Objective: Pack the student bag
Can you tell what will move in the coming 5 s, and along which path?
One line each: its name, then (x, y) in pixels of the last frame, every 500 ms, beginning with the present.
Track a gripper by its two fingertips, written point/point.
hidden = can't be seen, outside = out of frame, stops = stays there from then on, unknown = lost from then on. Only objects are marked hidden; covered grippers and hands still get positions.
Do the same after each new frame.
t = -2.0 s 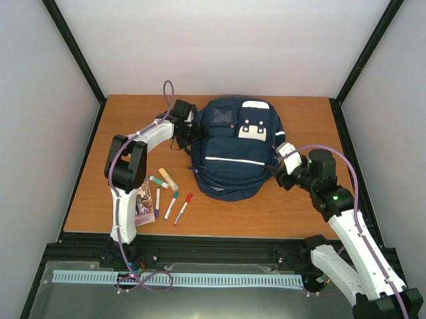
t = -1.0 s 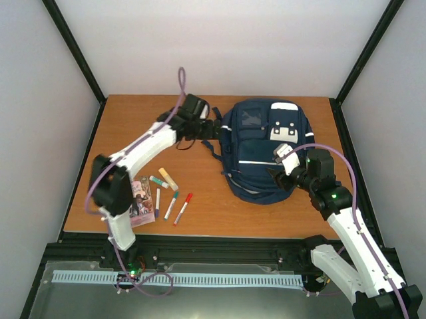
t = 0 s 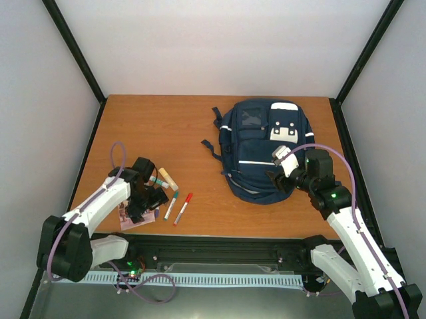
pink illustrated book: (136, 203) (136, 203) (129, 186) (129, 183) (128, 181) (133, 170) (142, 151) (153, 137) (160, 135) stops
robot's left gripper: (144, 219)/(165, 205) (146, 226)/(164, 208) (141, 204)/(158, 187) (143, 198)/(161, 183) (121, 191)/(139, 174) (116, 189)/(132, 173) (122, 165)/(134, 152) (151, 146)/(166, 138) (152, 155)/(170, 147) (145, 119)/(163, 109) (144, 121)/(159, 110)

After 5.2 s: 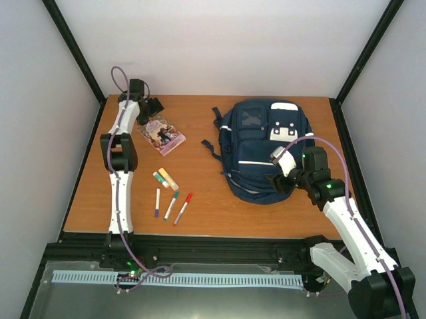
pink illustrated book: (161, 135) (179, 152) (187, 165) (187, 166) (187, 166) (187, 166) (187, 166) (187, 166) (188, 165) (189, 163) (190, 162)
robot's left gripper: (149, 121)/(163, 110) (172, 131)/(186, 123) (176, 145)/(193, 137) (162, 136)/(183, 132) (149, 144)/(172, 138) (164, 153)/(179, 144) (167, 159)/(181, 150) (168, 164)/(181, 154) (167, 165)/(180, 155) (169, 164)/(182, 154) (176, 159)/(186, 150)
robot's right gripper: (266, 176)/(277, 165) (265, 176)/(277, 165) (262, 178)/(273, 167) (242, 149)/(252, 138) (204, 154)/(210, 147) (202, 161)/(207, 157) (201, 165)/(206, 161) (202, 163)/(206, 160) (195, 158)/(199, 155) (196, 168)/(199, 165) (196, 167)/(199, 165)

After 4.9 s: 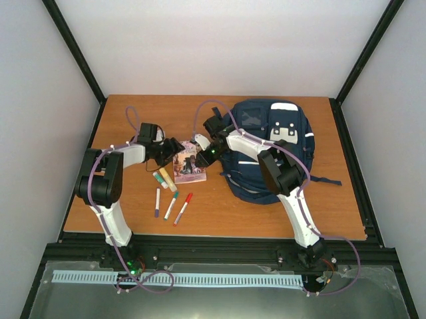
pink illustrated book: (190, 161) (192, 163) (193, 163) (193, 160) (189, 147) (199, 138) (211, 143) (217, 151) (222, 148) (225, 148) (227, 144)
robot's left gripper: (175, 159)/(186, 149) (179, 166)/(186, 159) (184, 163)/(185, 161) (184, 159)/(184, 159) (181, 145)/(182, 145) (190, 138)/(190, 137) (203, 144)/(203, 144) (205, 149)/(205, 149) (207, 146)/(207, 146) (212, 143)/(212, 143) (213, 142)/(213, 142)
robot's right gripper: (196, 167)/(199, 165) (196, 167)/(199, 164) (195, 167)/(199, 164) (200, 165)/(204, 161) (226, 135)/(236, 126) (261, 146)/(275, 136) (264, 155)/(284, 140) (253, 159)/(260, 143) (246, 148)/(246, 137) (246, 154)/(239, 143) (248, 156)/(242, 147)

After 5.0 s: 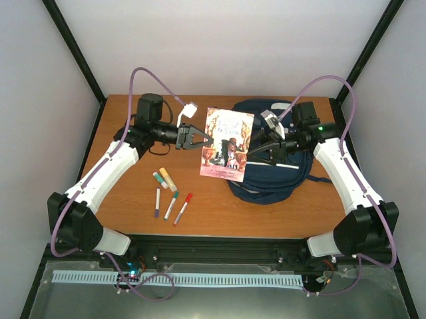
navy blue backpack: (266, 150) (266, 150) (266, 150) (266, 150) (266, 150) (266, 150) (266, 150) (264, 150) (249, 153) (245, 154) (245, 154)
pink illustrated book: (227, 144) (238, 148) (231, 137) (247, 141) (264, 145) (279, 149) (279, 149) (280, 149) (281, 149) (294, 144) (316, 150)
robot's left gripper: (213, 142)/(213, 142) (223, 145)/(223, 145) (216, 135)/(216, 135) (217, 133)/(217, 133) (209, 136)/(217, 136) (209, 156)/(218, 154) (219, 158)/(225, 155) (223, 155)/(223, 155) (203, 162)/(203, 162) (199, 154)/(211, 152) (248, 178)/(255, 185)
robot's right gripper: (247, 156)/(242, 147) (244, 145)/(240, 140) (246, 145)/(242, 139) (243, 137)/(243, 137) (267, 136)/(268, 136) (286, 155)/(286, 154) (287, 155)/(287, 154) (287, 155)/(288, 154) (288, 155)/(288, 155) (296, 151)/(296, 150) (325, 155)/(325, 155)

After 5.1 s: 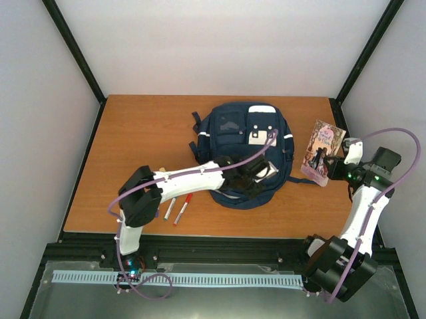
navy blue backpack: (245, 154) (245, 154) (245, 154) (244, 154) (244, 152) (243, 148) stops
pink illustrated book: (322, 153) (321, 154) (320, 154) (320, 154) (318, 154) (315, 149) (296, 158) (272, 169) (259, 172) (255, 169) (252, 168)
robot's left gripper: (254, 183)/(260, 191) (263, 189)/(267, 197) (266, 189)/(271, 198) (263, 183)/(267, 192) (264, 180)/(265, 181) (263, 137)/(264, 138) (263, 129)/(263, 130) (263, 130)/(264, 130) (264, 129)/(265, 130) (263, 129)/(264, 129) (260, 130)/(261, 131)
robot's right gripper: (326, 159)/(326, 159) (324, 160)/(325, 160) (323, 160)/(324, 160) (323, 160)/(324, 161) (322, 160)/(322, 161) (323, 150)/(323, 150) (299, 160)/(299, 161) (279, 176)/(280, 176) (264, 165)/(264, 166) (260, 160)/(263, 164) (272, 160)/(281, 158)

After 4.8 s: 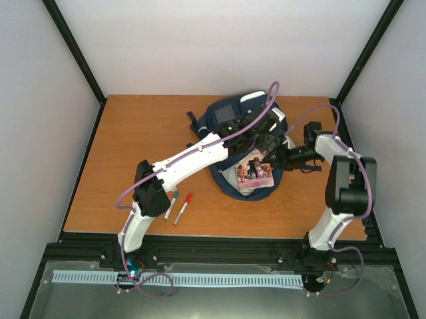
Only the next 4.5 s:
pink illustrated book: (253, 167) (251, 169) (249, 170) (248, 170) (247, 167) (246, 158) hidden hidden hidden hidden
robot's left gripper: (263, 129)/(263, 130) (258, 131)/(259, 132) (256, 135)/(257, 135) (257, 136)/(257, 136) (258, 138)/(258, 138) (258, 139)/(259, 140) (258, 140)/(259, 141) (258, 141)/(259, 142) (259, 154)/(260, 155) (246, 174)/(258, 184)
robot's right gripper: (263, 161)/(270, 165) (278, 174)/(286, 169) (270, 183)/(276, 171) (259, 192)/(261, 177) (257, 187)/(259, 173) (251, 171)/(253, 160) (250, 164)/(251, 154) (251, 174)/(254, 162) (266, 181)/(272, 170) (274, 178)/(282, 169)

